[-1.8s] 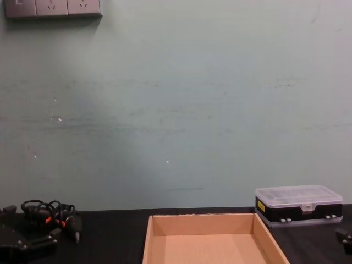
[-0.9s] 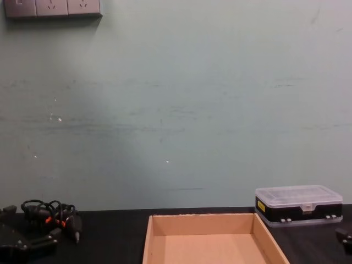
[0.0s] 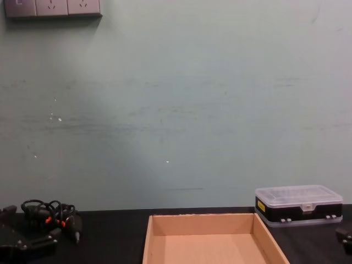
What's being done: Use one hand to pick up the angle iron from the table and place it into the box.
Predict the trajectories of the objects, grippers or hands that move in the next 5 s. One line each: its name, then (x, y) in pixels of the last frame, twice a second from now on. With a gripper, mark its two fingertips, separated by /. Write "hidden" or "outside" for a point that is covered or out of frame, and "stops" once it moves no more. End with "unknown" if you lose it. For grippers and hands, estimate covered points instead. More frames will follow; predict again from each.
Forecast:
robot's right gripper: (341, 235)/outside (341, 235)/outside (341, 235)/outside outside outside outside outside outside outside outside outside

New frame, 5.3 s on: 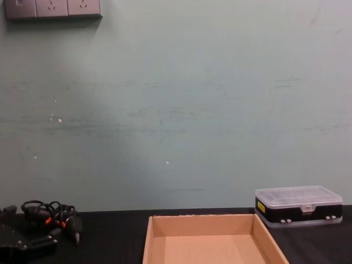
grey metal angle bracket: hidden hidden hidden (299, 253) (268, 241) (248, 238) (245, 248) (244, 257) stops
robot's right gripper: outside outside outside (264, 233)/(279, 220) (238, 230)/(251, 219) (235, 242)/(247, 231) (231, 251)/(244, 239) (228, 256)/(249, 236) (233, 240)/(261, 215) (250, 233)/(271, 201) outside/(283, 251)

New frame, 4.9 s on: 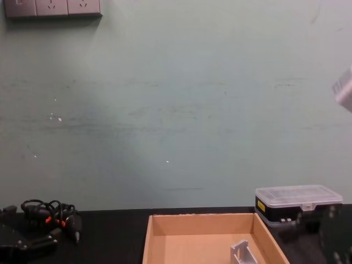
grey metal angle bracket: hidden hidden hidden hidden hidden hidden hidden hidden (251, 263) (236, 256) (217, 249)
robot's right gripper: outside/(282, 233) outside outside outside outside outside outside outside outside (241, 232)/(242, 227) (223, 238)/(224, 233)

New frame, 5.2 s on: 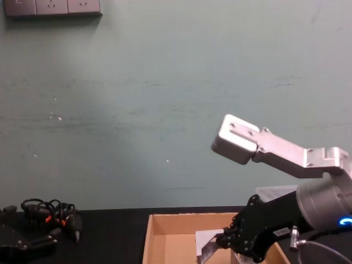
grey metal angle bracket: (209, 245) (214, 254) (219, 259) stops
robot's right gripper: (222, 242)/(222, 238) (218, 246)/(219, 242) (216, 257)/(220, 236) (217, 263)/(225, 222) (219, 239)/(232, 197) outside/(234, 213) outside/(218, 259) outside outside outside outside

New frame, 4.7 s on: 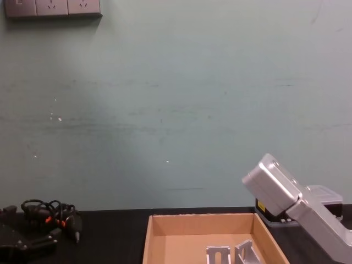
grey metal angle bracket: hidden hidden hidden hidden hidden hidden (178, 230) (179, 244) (181, 252) (183, 259) (184, 261)
robot's right gripper: outside outside outside outside outside (185, 235)/(200, 217) (171, 238)/(186, 221) (168, 251)/(182, 234) (175, 263)/(188, 246) outside/(191, 242) (174, 248)/(201, 218)

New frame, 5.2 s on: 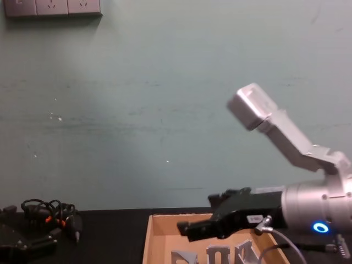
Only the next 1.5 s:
robot's right gripper: (181, 231)/(210, 203) (230, 201)/(264, 174) (285, 202)/(322, 177) (291, 209)/(328, 184)

